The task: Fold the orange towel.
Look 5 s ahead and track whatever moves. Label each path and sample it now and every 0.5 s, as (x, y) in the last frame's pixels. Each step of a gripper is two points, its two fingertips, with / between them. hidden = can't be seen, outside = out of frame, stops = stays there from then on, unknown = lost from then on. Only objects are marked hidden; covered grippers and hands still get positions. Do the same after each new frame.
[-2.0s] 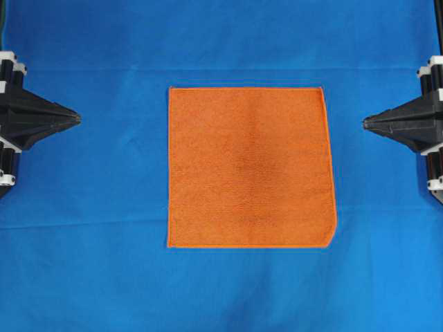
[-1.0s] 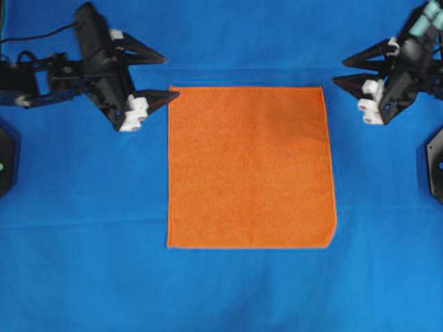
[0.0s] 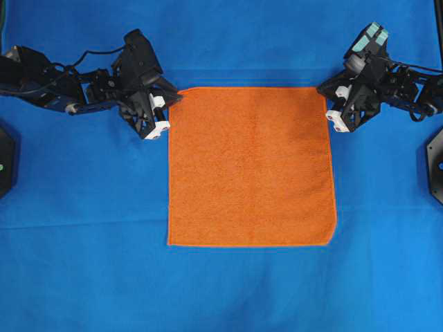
orange towel: (251, 167) (251, 166) (251, 167) (252, 178) (252, 196) (252, 201) stops
left gripper: (181, 95)/(182, 98) (185, 93)/(185, 96) (183, 105)/(184, 107) (181, 144)/(182, 147) (179, 198)/(180, 202) (180, 203)/(179, 215) (181, 196)/(179, 218) (183, 190)/(178, 221) (188, 158)/(188, 185) (186, 164)/(186, 179) (183, 171)/(184, 174)
right gripper: (317, 88)/(318, 91) (316, 87)/(317, 90) (319, 89)/(320, 92) (325, 124)/(326, 127) (333, 179)/(334, 183) (333, 191)/(334, 200) (330, 193)/(331, 209) (327, 195)/(329, 217) (328, 150)/(323, 169) (324, 158)/(322, 169) (321, 165)/(322, 169)

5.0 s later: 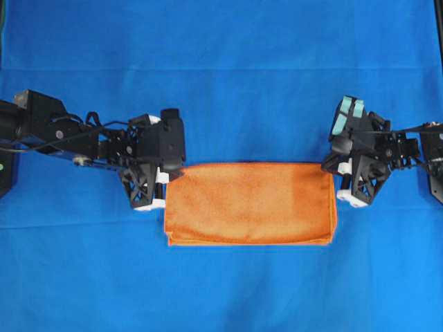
orange towel: (251, 203) (252, 186) (254, 169) (253, 150) (251, 131) (248, 111) (251, 109) (281, 118) (281, 129) (258, 144) (251, 145)
left gripper: (183, 171)/(184, 174) (181, 165)/(182, 169) (179, 160)/(180, 163) (191, 162)/(191, 166) (212, 170)/(213, 175) (233, 178)/(234, 184) (248, 179)/(250, 185) (284, 186)/(285, 192) (273, 194)/(275, 202) (229, 206)/(231, 213) (224, 208)/(225, 220)
right gripper: (321, 165)/(322, 169) (329, 156)/(330, 159) (337, 146)/(338, 149) (322, 116)/(323, 119) (289, 69)/(290, 72) (256, 23)/(257, 26) (247, 16)/(248, 20) (275, 25)/(277, 27) (277, 36)/(278, 39) (238, 53)/(239, 56) (228, 53)/(228, 59)

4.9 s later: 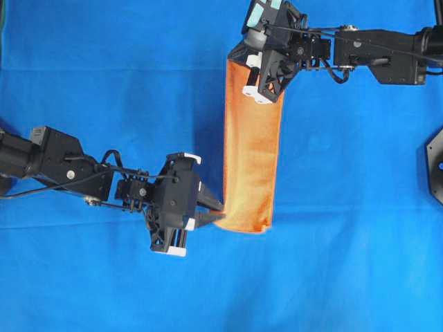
orange towel: (252, 147) (247, 138) (236, 140) (236, 140) (236, 140) (236, 140) (236, 140) (237, 139) (237, 138) (237, 131) (237, 125)
left gripper: (224, 207)/(226, 216) (226, 211)/(223, 236) (204, 197)/(201, 223) (166, 126)/(166, 152) (151, 116)/(152, 143) (170, 85)/(176, 112) (185, 79)/(188, 98) (199, 73)/(201, 84) (210, 67)/(211, 71) (208, 58)/(208, 62) (205, 49)/(206, 53)
right gripper: (228, 56)/(228, 59) (232, 37)/(226, 57) (245, 38)/(239, 60) (307, 80)/(303, 104) (320, 92)/(317, 115) (311, 69)/(304, 90) (296, 68)/(291, 84) (280, 69)/(278, 78) (266, 68)/(267, 72) (266, 61)/(267, 65) (265, 54)/(266, 58)

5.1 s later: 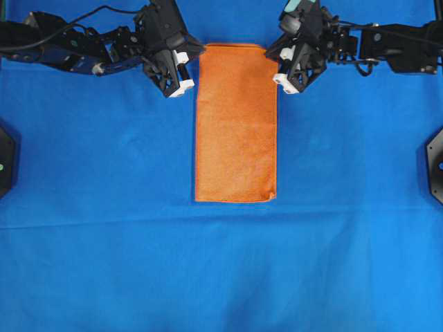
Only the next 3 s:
orange towel: (237, 123) (237, 135) (238, 154) (238, 161) stops
left gripper: (205, 47)/(206, 50) (205, 75)/(206, 79) (200, 144)/(201, 148) (199, 173)/(200, 177) (197, 182)/(197, 192) (190, 171)/(189, 200) (176, 158)/(173, 188)
right gripper: (264, 53)/(266, 56) (273, 71)/(274, 75) (275, 131)/(274, 135) (273, 165)/(272, 168) (270, 178)/(270, 186) (278, 168)/(276, 192) (298, 134)/(296, 159)

